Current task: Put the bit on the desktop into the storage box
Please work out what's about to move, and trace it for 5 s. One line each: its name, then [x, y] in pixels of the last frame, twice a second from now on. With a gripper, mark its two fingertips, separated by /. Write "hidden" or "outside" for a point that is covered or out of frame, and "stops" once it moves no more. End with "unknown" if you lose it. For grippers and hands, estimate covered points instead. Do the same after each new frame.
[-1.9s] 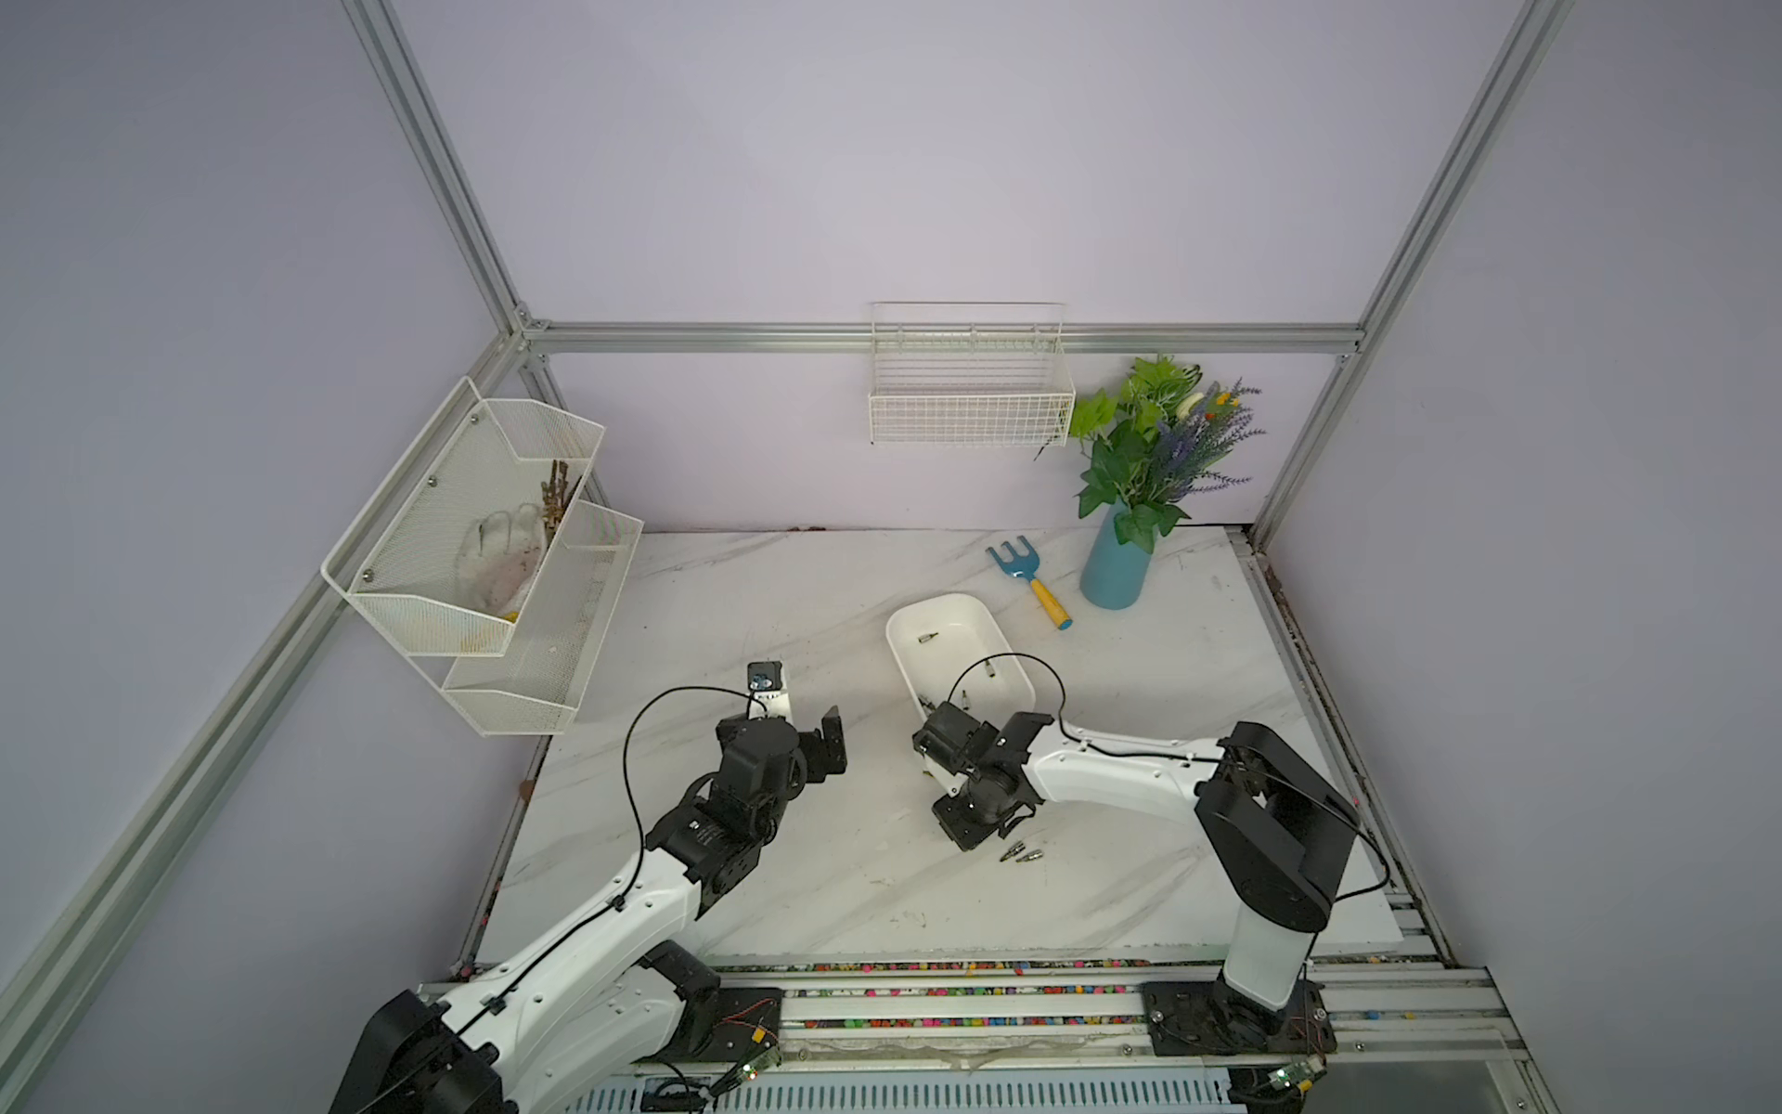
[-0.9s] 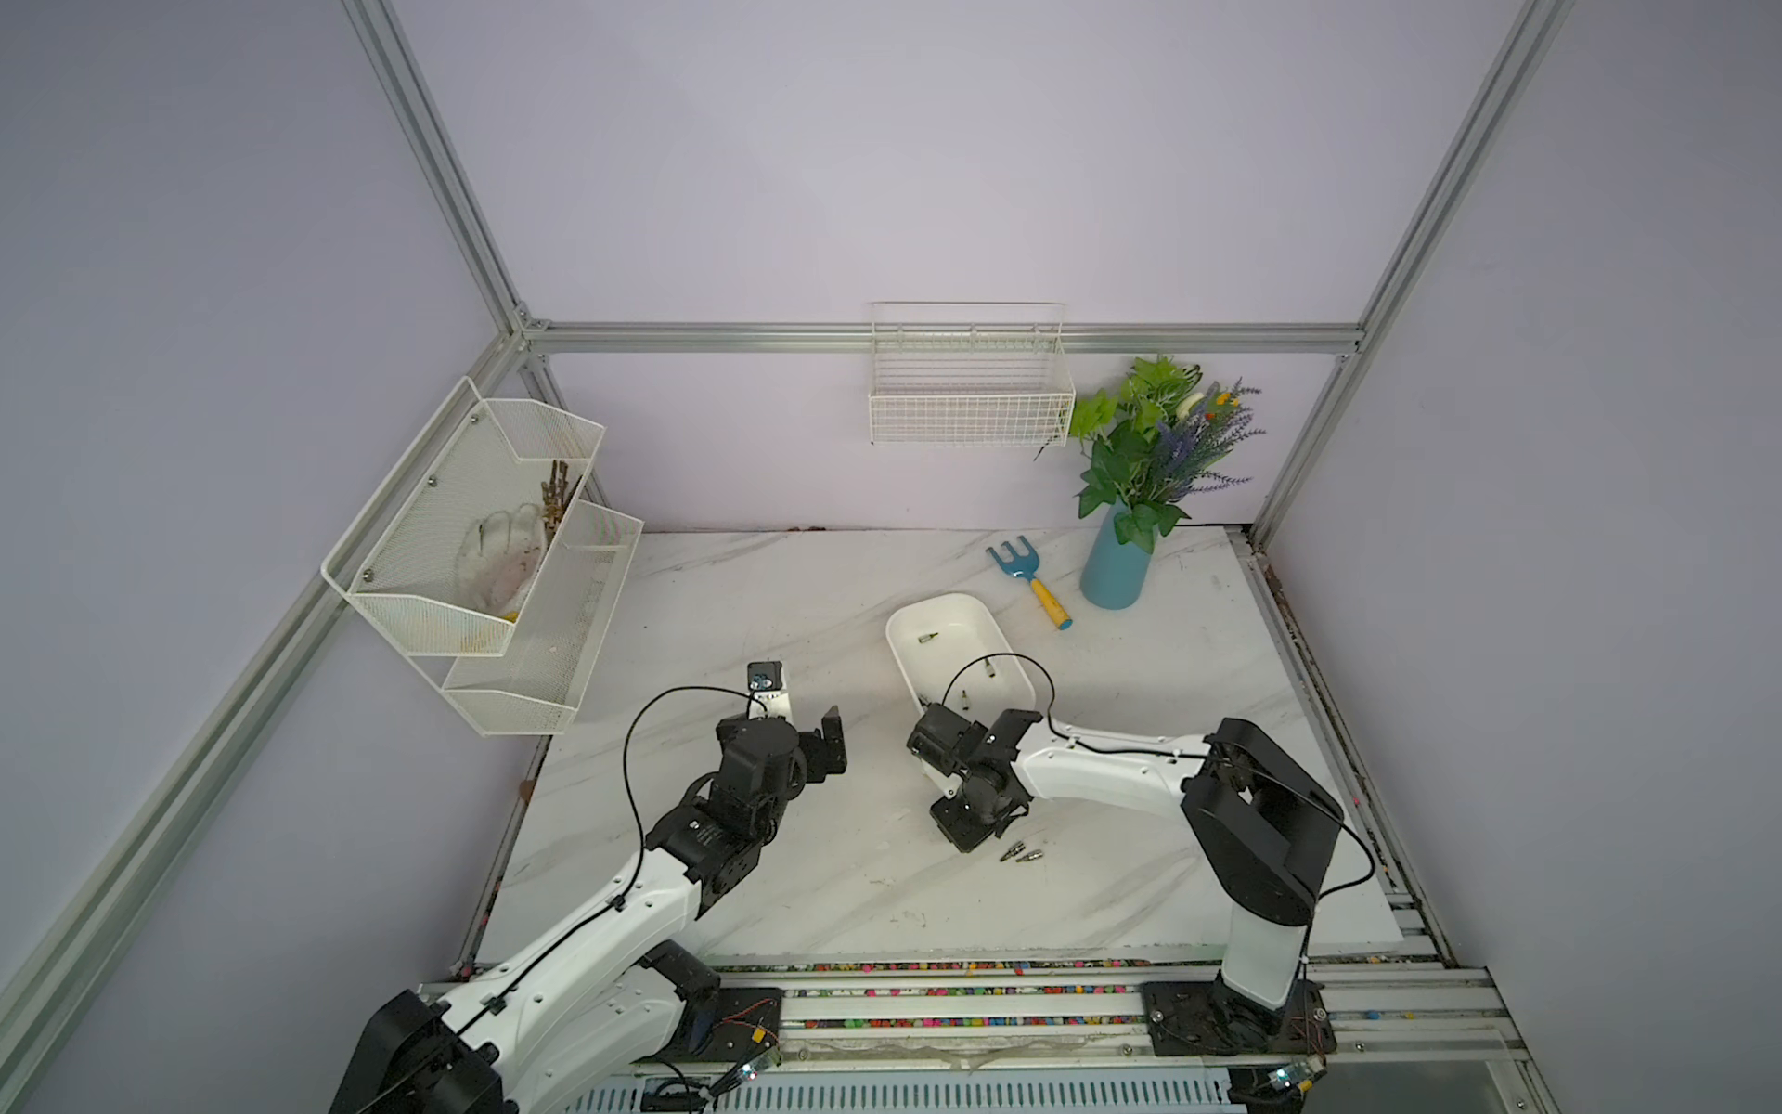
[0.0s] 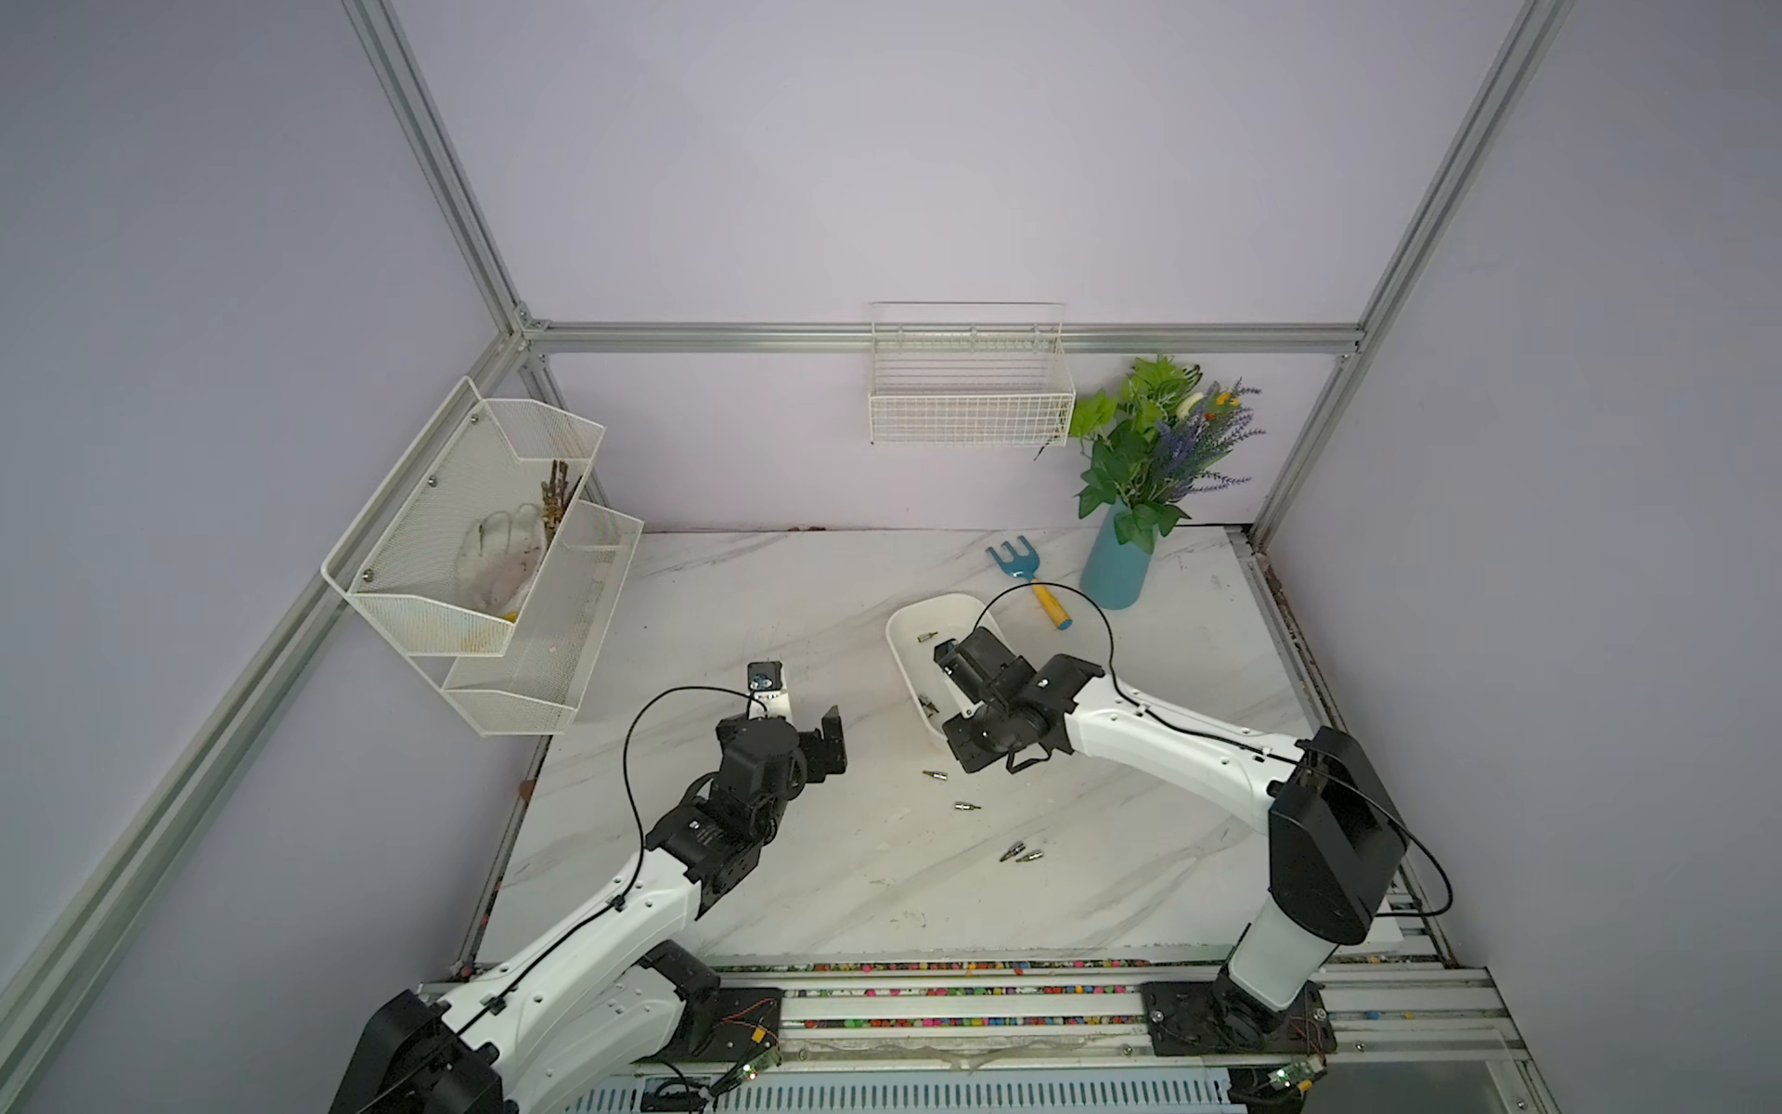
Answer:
robot's left gripper: [762, 712]/[835, 710] [771, 711]/[843, 712] [807, 716]/[875, 731] [855, 712]/[915, 741] [938, 731]/[990, 781] [963, 764]/[999, 804] [961, 787]/[988, 819] [962, 799]/[984, 825] [962, 810]/[975, 827] stops
robot's right gripper: [961, 743]/[969, 739] [964, 698]/[971, 695] [964, 679]/[987, 674] [1015, 694]/[1059, 687] [1049, 722]/[1115, 726] [1109, 708]/[1177, 727] stops

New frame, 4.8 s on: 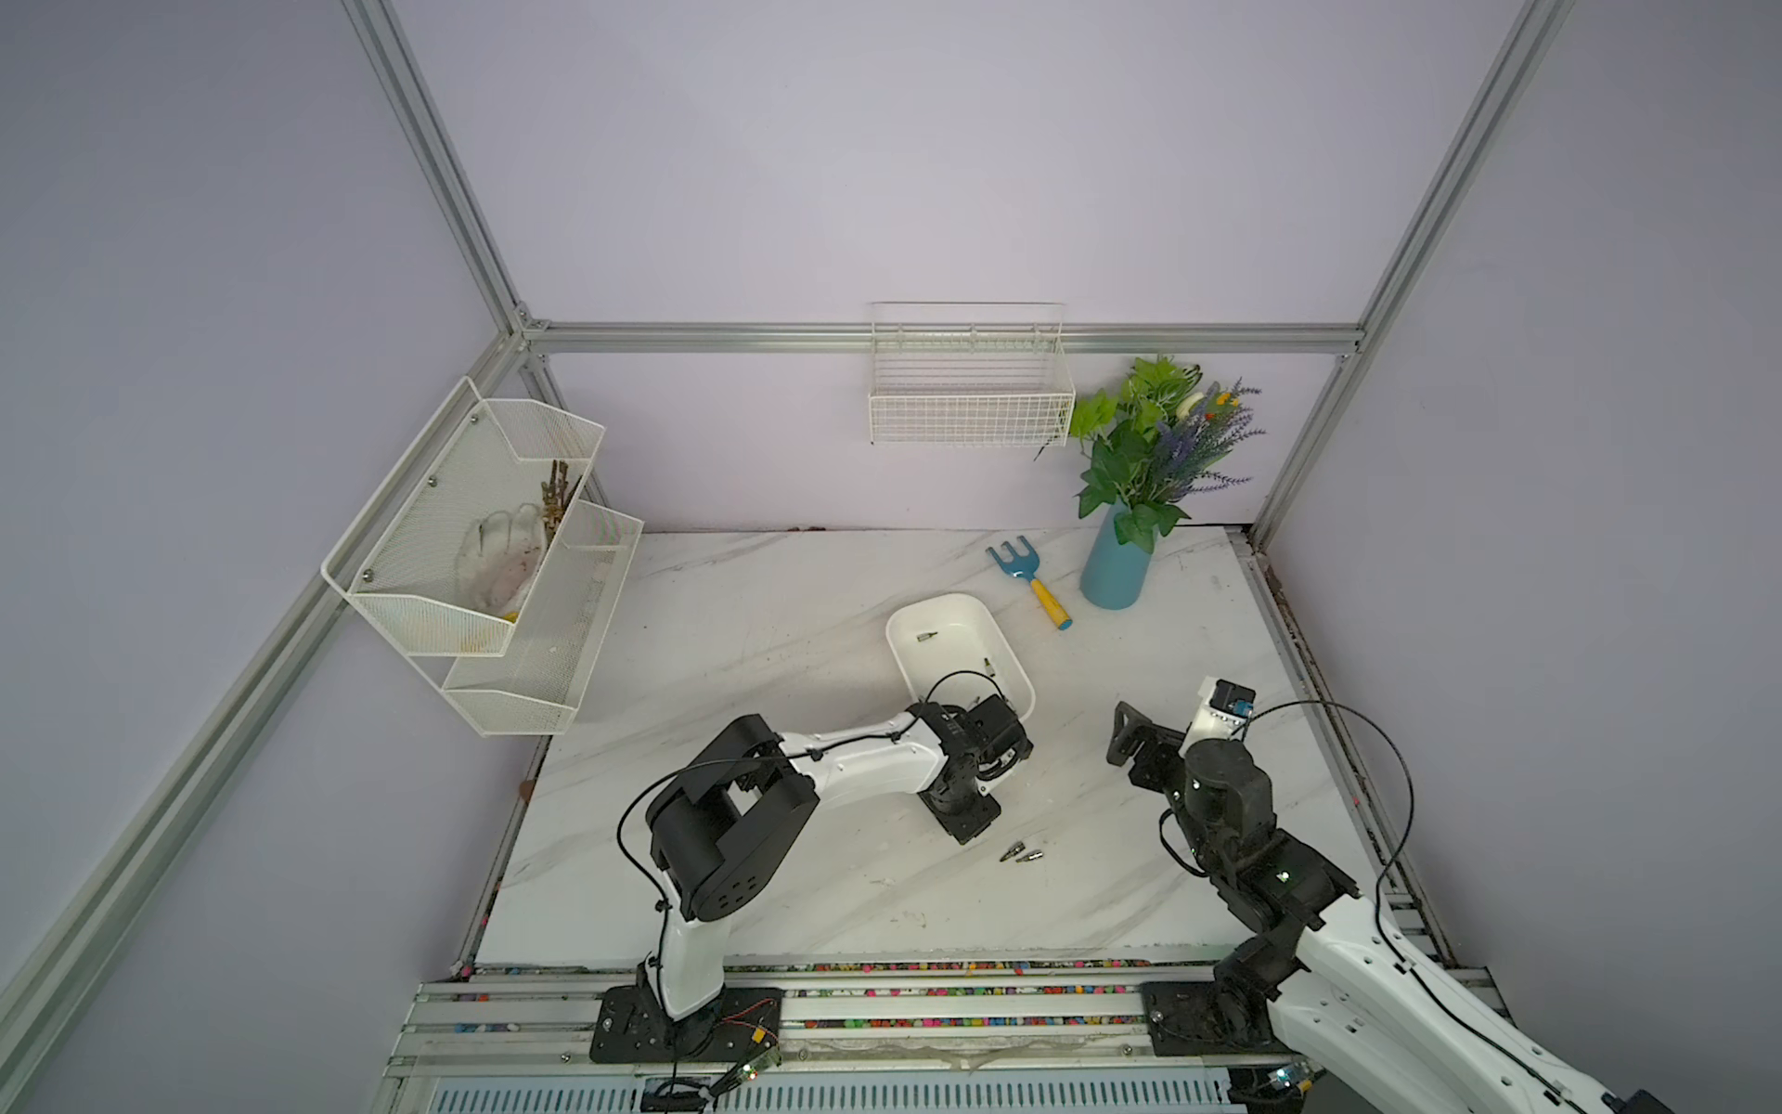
robot's left gripper: [962, 819]/[967, 824] [966, 793]/[970, 798] [966, 696]/[971, 700] [945, 671]/[963, 680] [911, 661]/[969, 683] [807, 695]/[879, 705] [759, 702]/[834, 702] stops
robot's right gripper: [1120, 705]/[1188, 727] [1120, 705]/[1188, 727] [1120, 706]/[1187, 727] [1107, 712]/[1175, 731] [1072, 727]/[1136, 733] [985, 757]/[1033, 743] [927, 779]/[968, 759] [925, 791]/[961, 769] [918, 795]/[949, 774] [917, 797]/[938, 782] [911, 798]/[932, 783]

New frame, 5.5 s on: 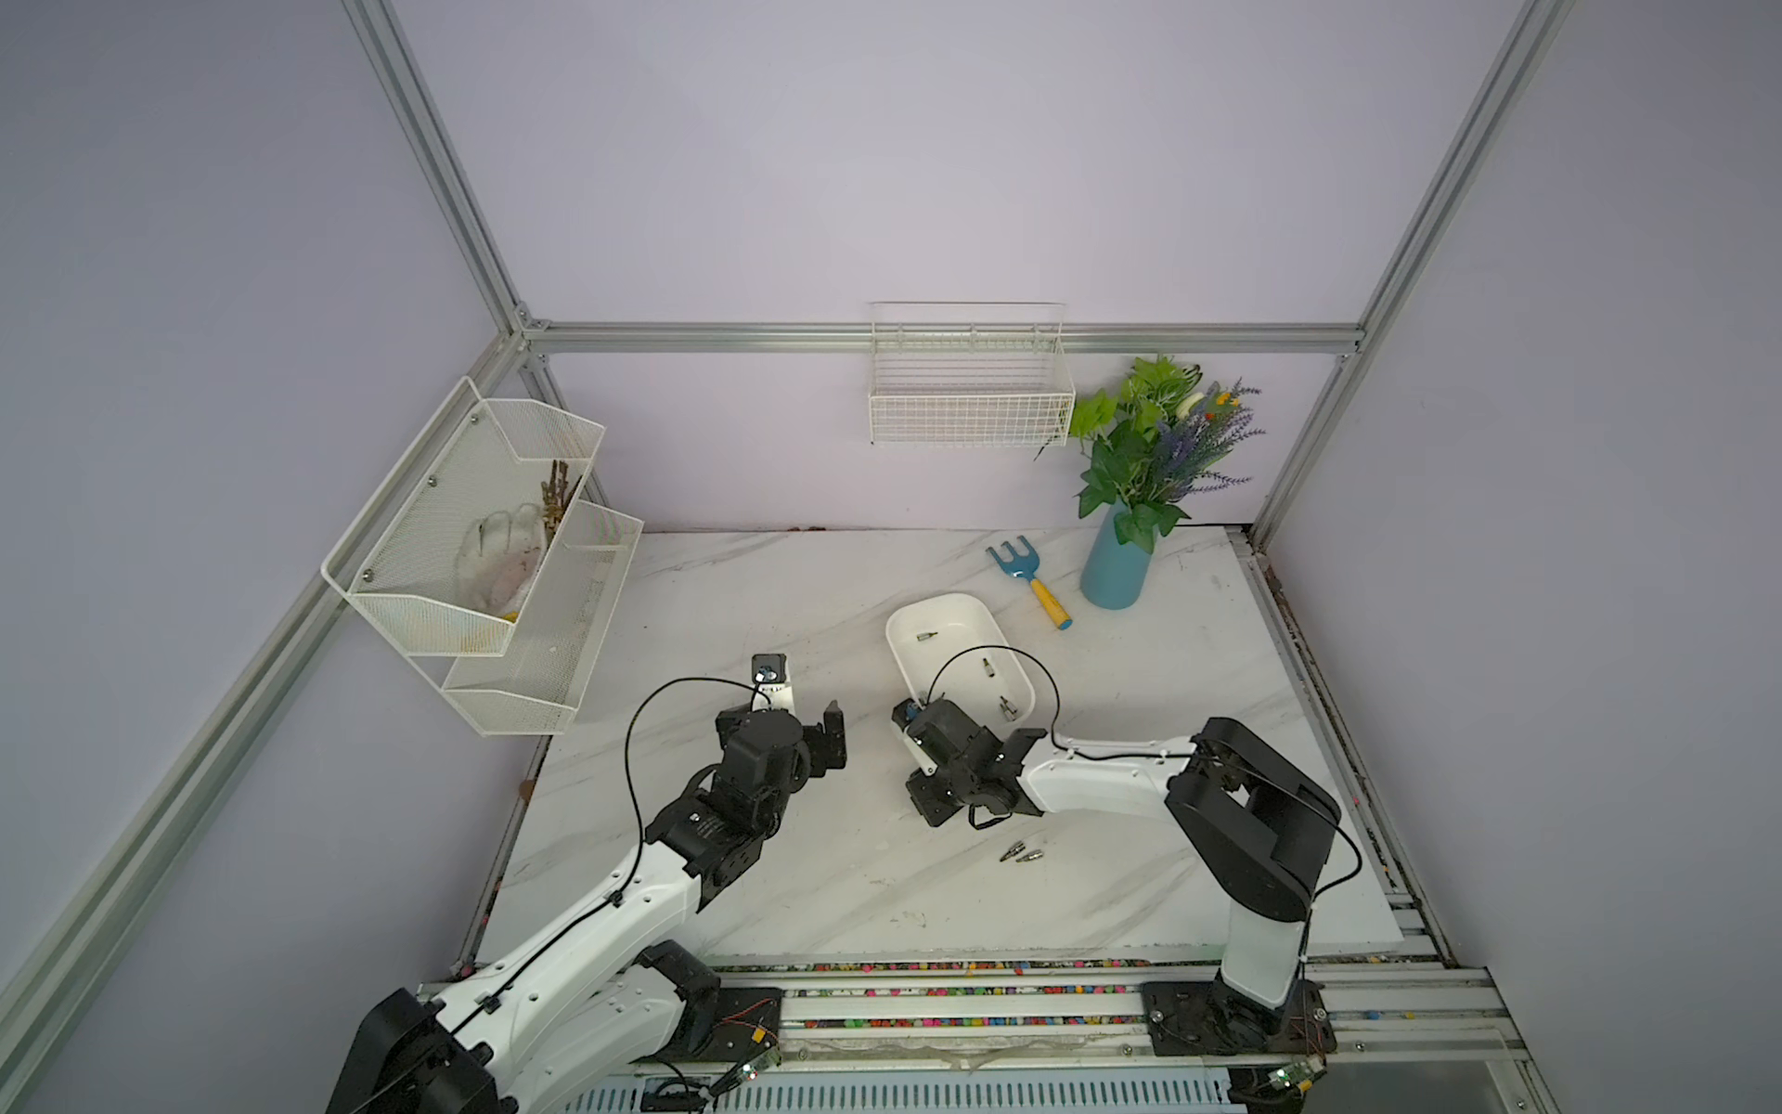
robot's left gripper: [760, 705]/[834, 705] [759, 704]/[834, 705] [759, 704]/[834, 705] [759, 704]/[834, 705] [759, 704]/[834, 705] [759, 704]/[834, 705] [759, 704]/[834, 704] [760, 704]/[834, 705] [768, 704]/[842, 706] [830, 704]/[896, 725] [942, 750]/[1000, 792]
robot's right gripper: [914, 793]/[925, 785] [917, 790]/[923, 785] [920, 783]/[927, 778] [923, 793]/[932, 786] [927, 794]/[936, 788] [931, 796]/[938, 791] [937, 762]/[944, 757] [953, 691]/[961, 689] [953, 690]/[975, 684] [1014, 690]/[1054, 683] [1078, 722]/[1148, 731]

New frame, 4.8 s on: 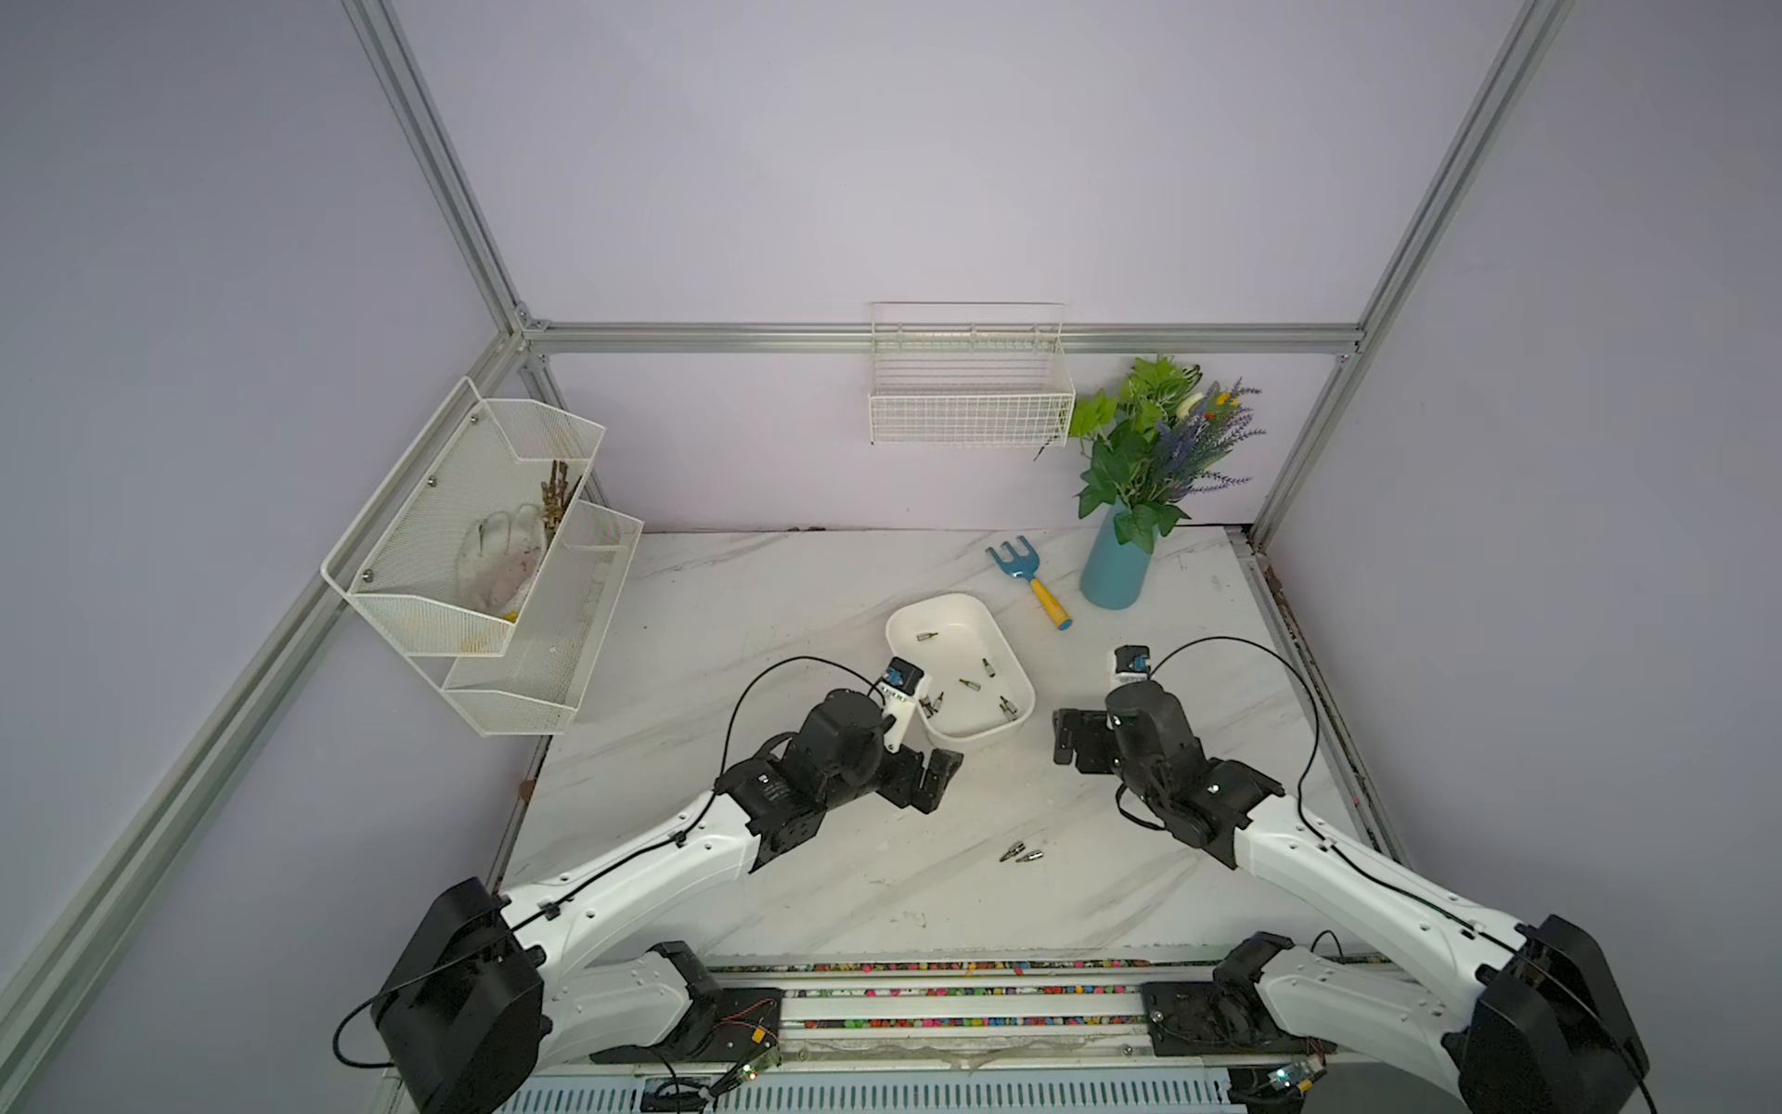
robot's left gripper: [900, 724]/[961, 759] [977, 783]/[1026, 821] [994, 822]/[1028, 853] [1003, 829]/[1028, 852] [1002, 837]/[1020, 855] [1005, 838]/[1016, 849] [998, 834]/[1005, 841] [1009, 743]/[1018, 748] [970, 669]/[979, 673] [952, 671]/[991, 689] [1020, 736]/[1060, 776]
robot's right gripper: [1054, 716]/[1123, 718] [1112, 713]/[1180, 732] [1140, 710]/[1206, 734] stops

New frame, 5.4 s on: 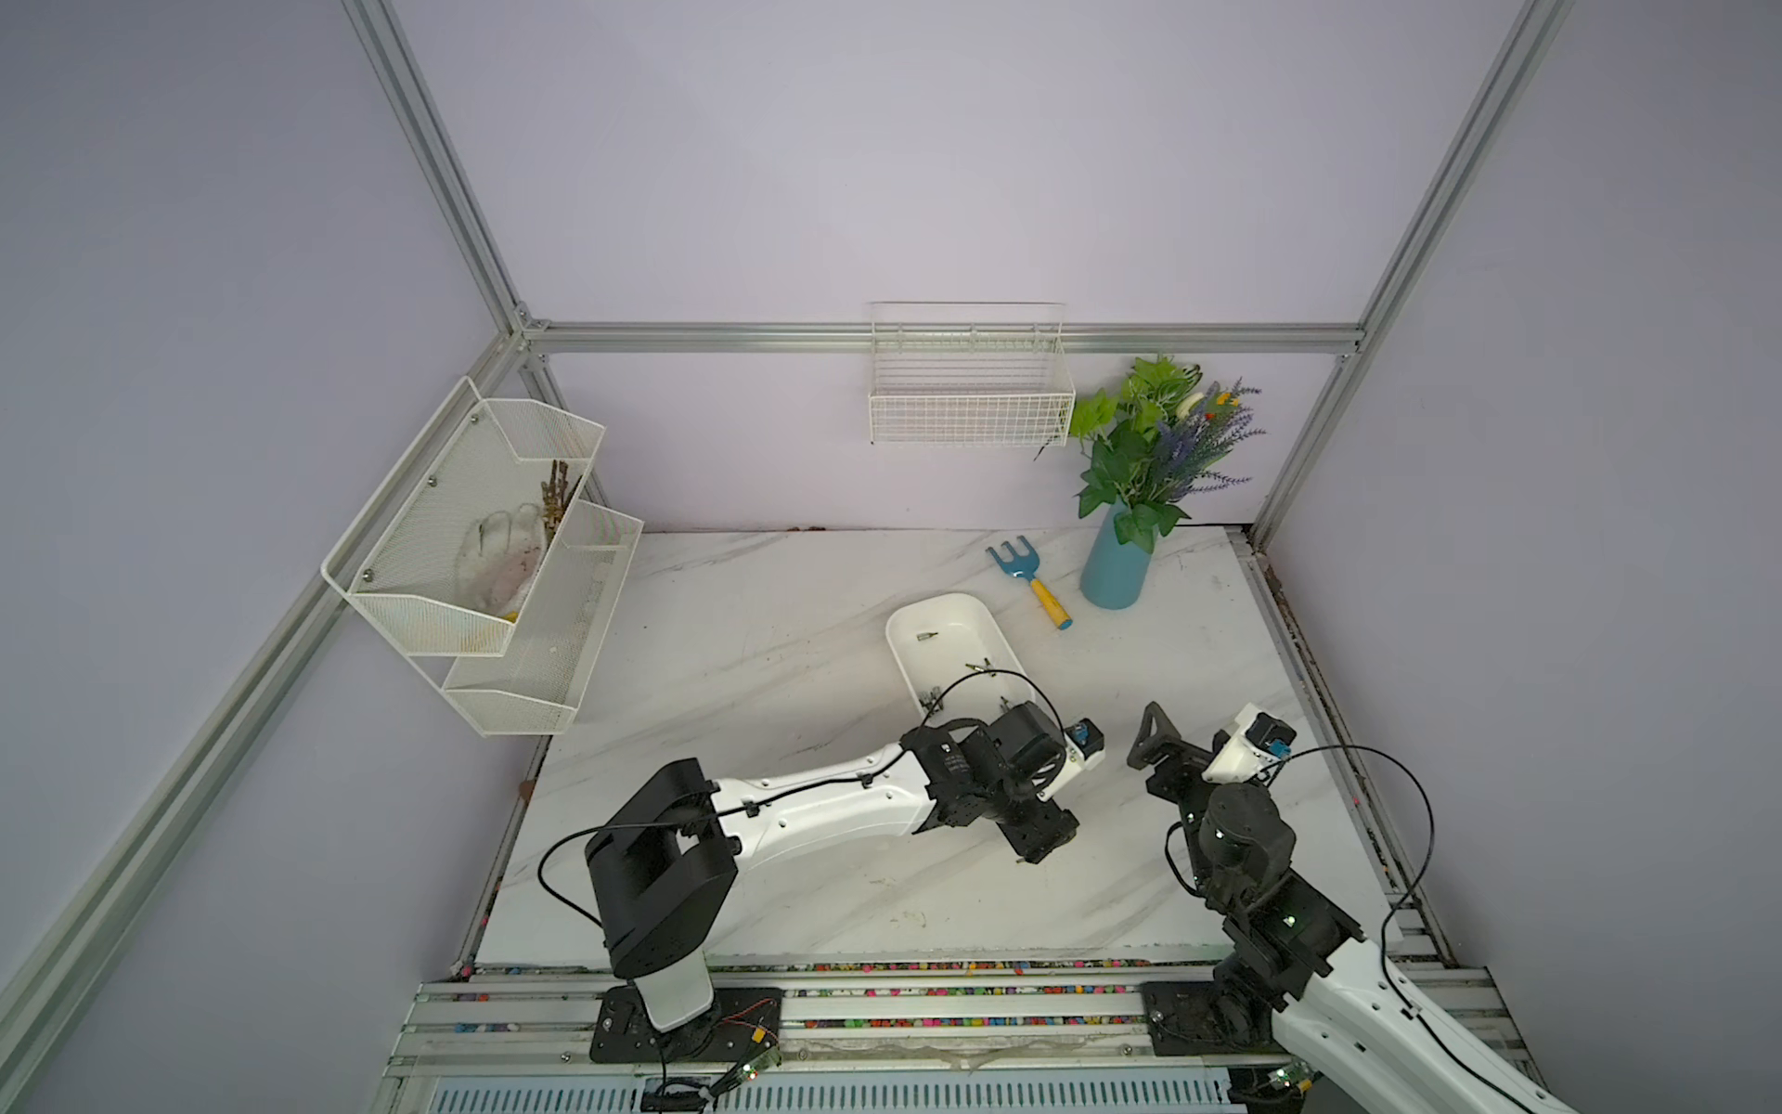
small metal bit: [1030, 855] hidden hidden hidden hidden hidden hidden hidden hidden [944, 699] [944, 699]
robot's left gripper: [1039, 794]/[1071, 837] [1035, 823]/[1060, 857] [1031, 834]/[1051, 862] [1030, 849]/[1043, 869] [1029, 852]/[1034, 860] [1017, 827]/[1022, 833] [981, 716]/[987, 720] [960, 675]/[967, 678] [926, 652]/[990, 672] [806, 643]/[881, 652] [683, 682]/[762, 675]
robot's right gripper: [1150, 706]/[1215, 733] [1165, 703]/[1229, 734] [1165, 704]/[1229, 736] [1165, 704]/[1229, 736] [1166, 704]/[1230, 736] [1166, 704]/[1230, 736] [1165, 705]/[1229, 736] [1163, 706]/[1227, 736] [1148, 709]/[1214, 735] [1108, 716]/[1174, 722] [1119, 707]/[1193, 710]

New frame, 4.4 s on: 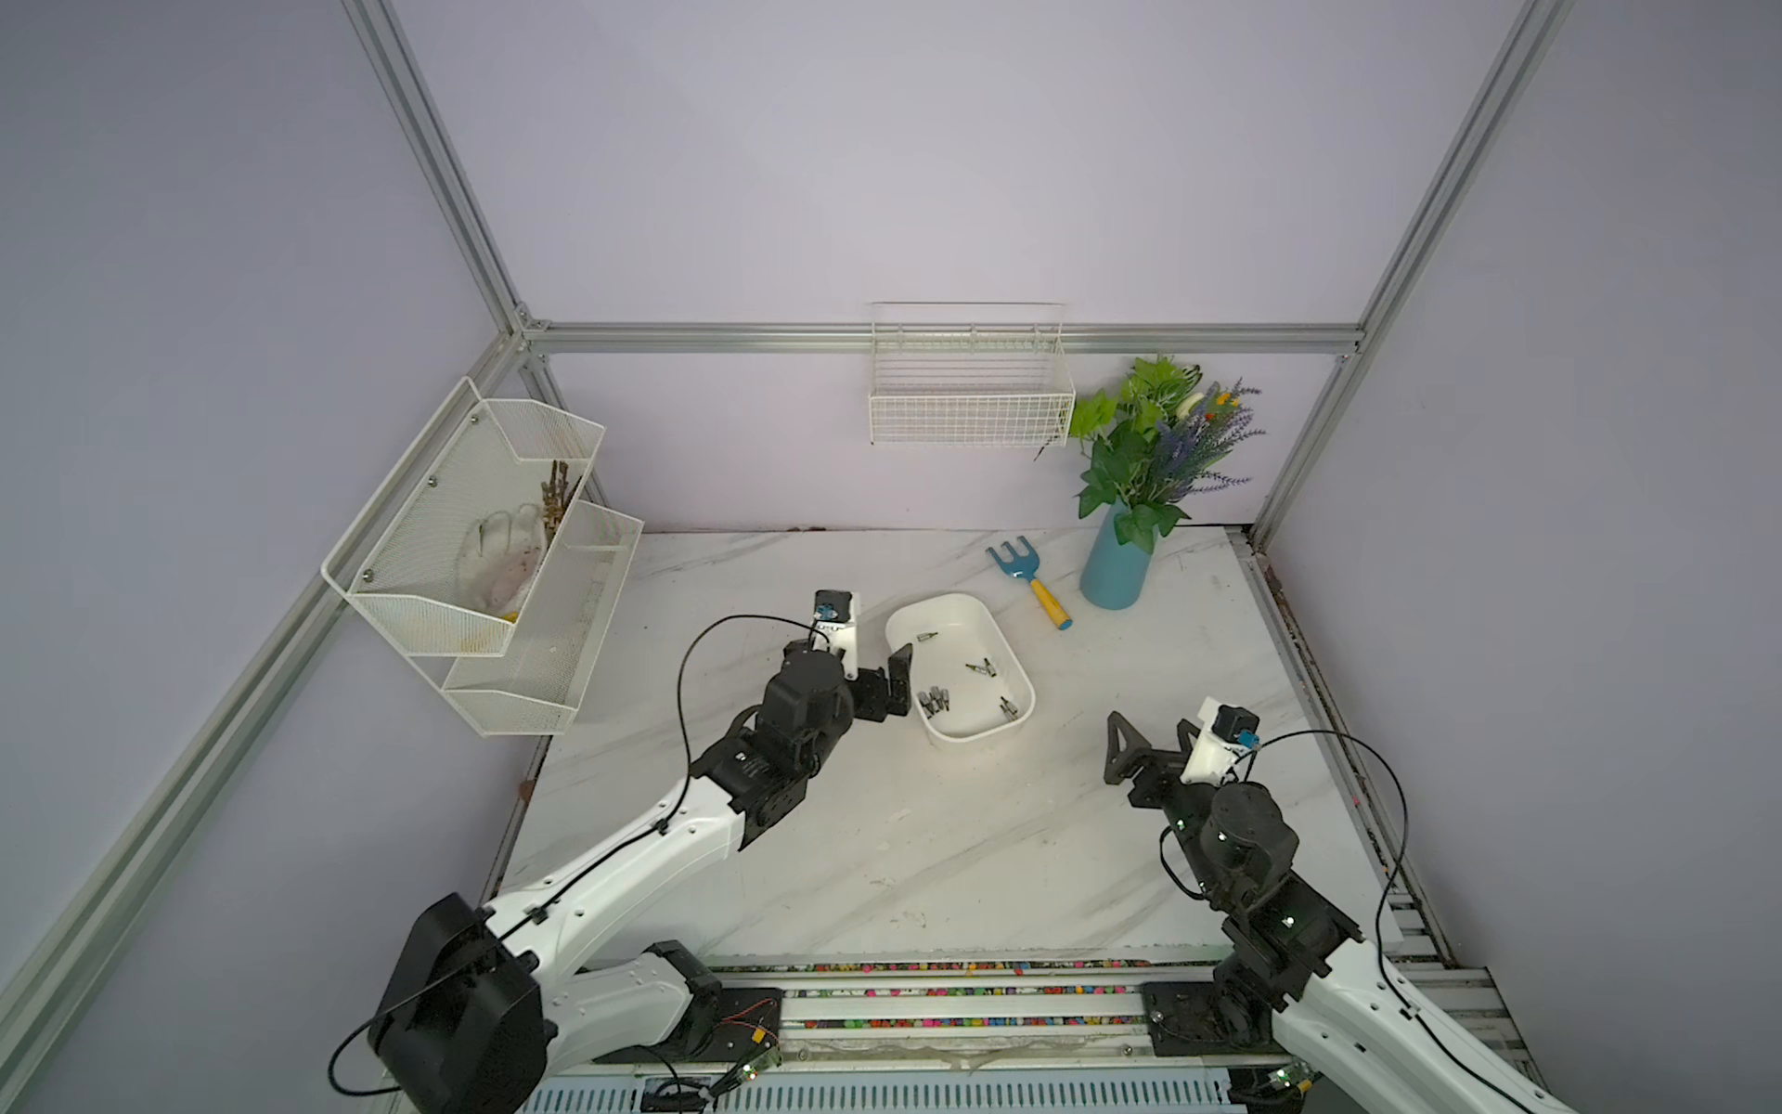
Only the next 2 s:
robot's left gripper: [837, 638]/[910, 649] [706, 678]/[785, 675] [650, 698]/[724, 687] [676, 688]/[745, 682] [678, 688]/[747, 683]
robot's right gripper: [1111, 716]/[1177, 723] [1115, 708]/[1187, 712] [1121, 694]/[1199, 698] [1153, 676]/[1230, 687] [1141, 679]/[1211, 688]

